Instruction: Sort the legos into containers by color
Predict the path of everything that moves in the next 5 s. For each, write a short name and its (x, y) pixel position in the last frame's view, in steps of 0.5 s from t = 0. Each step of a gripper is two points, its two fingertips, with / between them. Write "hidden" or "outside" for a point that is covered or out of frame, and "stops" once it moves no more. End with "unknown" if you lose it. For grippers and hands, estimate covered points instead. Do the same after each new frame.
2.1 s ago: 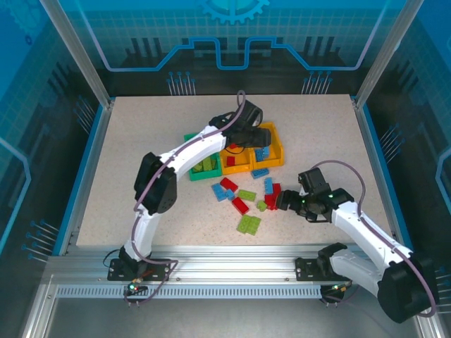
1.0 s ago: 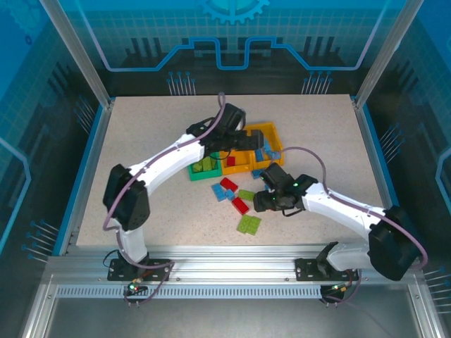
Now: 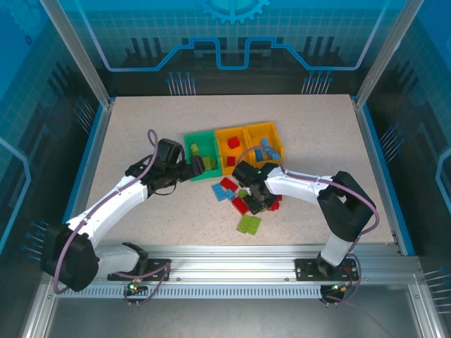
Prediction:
small lime green brick: (261, 206) hidden hidden (197, 167) stops
long lime green brick: (244, 224) (244, 224) (244, 224) (244, 224) (244, 224) (244, 224) (244, 224) (244, 224) (242, 223) (233, 224) hidden
robot's left gripper: (177, 175)/(199, 166) (169, 182)/(192, 172) (162, 191)/(184, 180) (161, 198)/(183, 187) (163, 202)/(185, 191) (204, 213)/(228, 218) (221, 217)/(240, 224) (226, 219)/(240, 225) (230, 221)/(237, 224) (219, 223)/(227, 225) (221, 218)/(234, 222)
robot's right gripper: (255, 208)/(263, 203) (253, 202)/(258, 200) (219, 165)/(223, 164) (199, 154)/(206, 155) (204, 166)/(223, 164) (273, 196)/(292, 200) (282, 200)/(300, 206) stops

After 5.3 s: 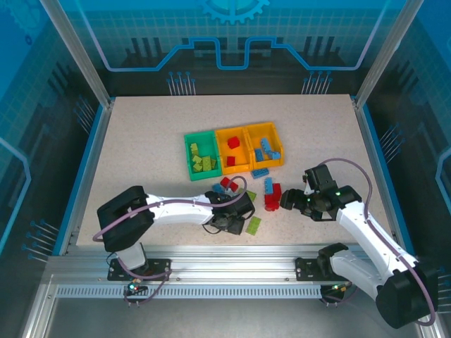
long lime green brick: (254, 225) (254, 225) (254, 225) (254, 225) (254, 225) (254, 225) (251, 216) (224, 175) (199, 154) (198, 158) (198, 159)
robot's left gripper: (223, 222)/(236, 226) (226, 223)/(232, 225) (208, 171)/(216, 170) (205, 149)/(213, 148) (198, 152)/(220, 147) (184, 156)/(208, 151) (172, 172)/(196, 166) (164, 186)/(188, 178) (161, 194)/(185, 186) (161, 199)/(184, 190) (158, 208)/(181, 197)
robot's right gripper: (284, 203)/(302, 210) (284, 203)/(302, 210) (273, 213)/(291, 219) (257, 216)/(276, 223) (252, 218)/(270, 225) (250, 221)/(265, 225) (245, 207)/(253, 209) (220, 164)/(226, 166) (198, 145)/(207, 148) (193, 154)/(209, 154) (208, 189)/(223, 184)

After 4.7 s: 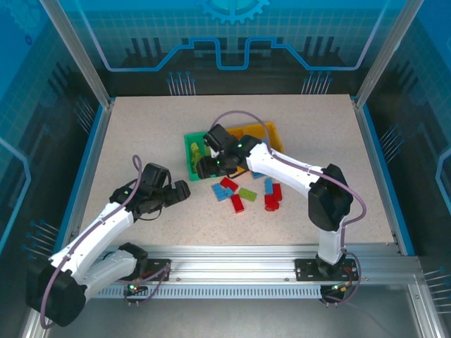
long blue brick: (219, 192) (219, 192) (219, 192) (217, 194) (225, 186) (241, 171) (257, 155) (263, 149) stops
robot's left gripper: (161, 201)/(184, 191) (157, 208)/(180, 198) (156, 210)/(179, 200) (156, 212)/(179, 201) (156, 213)/(179, 202) (158, 213)/(181, 202) (167, 212)/(190, 203) (213, 206)/(237, 197) (227, 212)/(248, 203) (227, 213)/(245, 207) (233, 211)/(240, 208)
robot's right gripper: (202, 172)/(217, 170) (210, 194)/(224, 188) (209, 194)/(223, 188) (212, 197)/(220, 193) (212, 170)/(218, 168) (254, 135)/(260, 136) (264, 143)/(274, 144) (263, 141)/(282, 143) (279, 148)/(299, 152) (285, 152)/(305, 157) (286, 160)/(306, 165)

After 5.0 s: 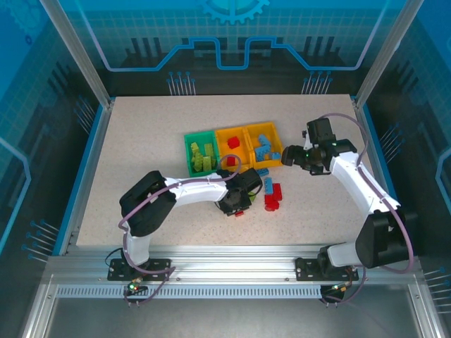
long red brick: (237, 207) hidden hidden hidden (240, 154) stops
rounded red brick: (272, 206) (272, 206) (272, 206) hidden hidden hidden hidden hidden (228, 153) stops
robot's left gripper: (233, 211)/(240, 208) (236, 191)/(243, 189) (232, 145)/(239, 143) (226, 150)/(244, 146) (213, 157)/(237, 150) (200, 169)/(223, 160) (188, 194)/(211, 185) (193, 203)/(216, 194) (195, 206)/(218, 198) stops
robot's right gripper: (286, 160)/(306, 165) (277, 189)/(296, 192) (265, 202)/(284, 201) (263, 208)/(282, 206) (265, 207)/(280, 204) (261, 200)/(272, 198) (237, 159)/(247, 160) (229, 149)/(240, 152) (225, 151)/(242, 154) (259, 172)/(272, 171) (262, 184)/(274, 183)

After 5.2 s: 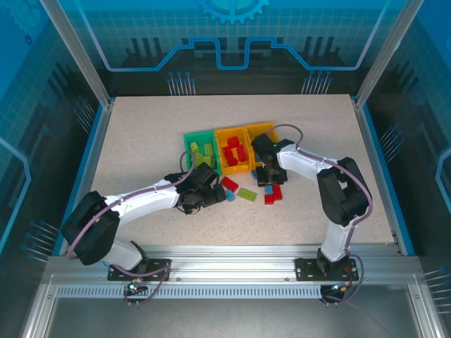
long blue brick: (268, 186) (265, 187) (271, 156) (264, 140) stops
small blue brick: (230, 196) (230, 196) (230, 196) (230, 196) (230, 196) (231, 196) (236, 191) hidden (267, 144) stops
robot's left gripper: (197, 206)/(220, 197) (197, 206)/(220, 197) (198, 205)/(221, 197) (210, 201)/(231, 193) (220, 197)/(238, 191) (227, 197)/(236, 194) (230, 195)/(235, 193) (252, 148)/(257, 146) (255, 146)/(270, 140) (237, 142)/(259, 132) (201, 167)/(222, 156)
robot's right gripper: (264, 184)/(273, 183) (263, 184)/(267, 183) (270, 152)/(274, 153) (263, 133)/(271, 135) (262, 136)/(278, 142) (282, 146)/(300, 153) (281, 162)/(300, 166) (274, 181)/(295, 182) (266, 185)/(287, 183) (252, 187)/(274, 180) (248, 178)/(268, 171)

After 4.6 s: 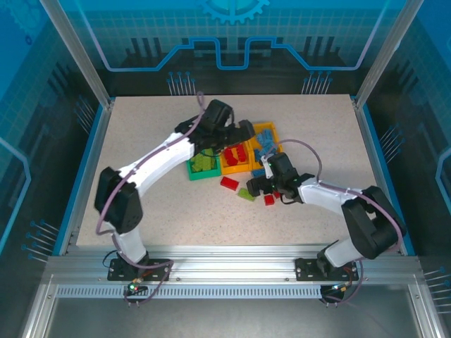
long blue brick: (260, 173) hidden hidden hidden (261, 154) (256, 144) stops
robot's left gripper: (228, 144)/(250, 134) (197, 165)/(218, 154) (191, 168)/(212, 155) (189, 170)/(210, 158) (187, 180)/(208, 168) (193, 191)/(214, 179) (228, 193)/(253, 189) (230, 203)/(253, 194) (236, 205)/(253, 188) (238, 209)/(251, 192) (238, 208)/(243, 201)
robot's right gripper: (251, 185)/(273, 178) (248, 179)/(268, 172) (249, 177)/(265, 171) (259, 179)/(265, 177) (263, 157)/(270, 157) (260, 140)/(272, 141) (261, 144)/(281, 145) (267, 149)/(288, 150) (274, 152)/(295, 155) (278, 157)/(299, 161) (283, 157)/(305, 162)

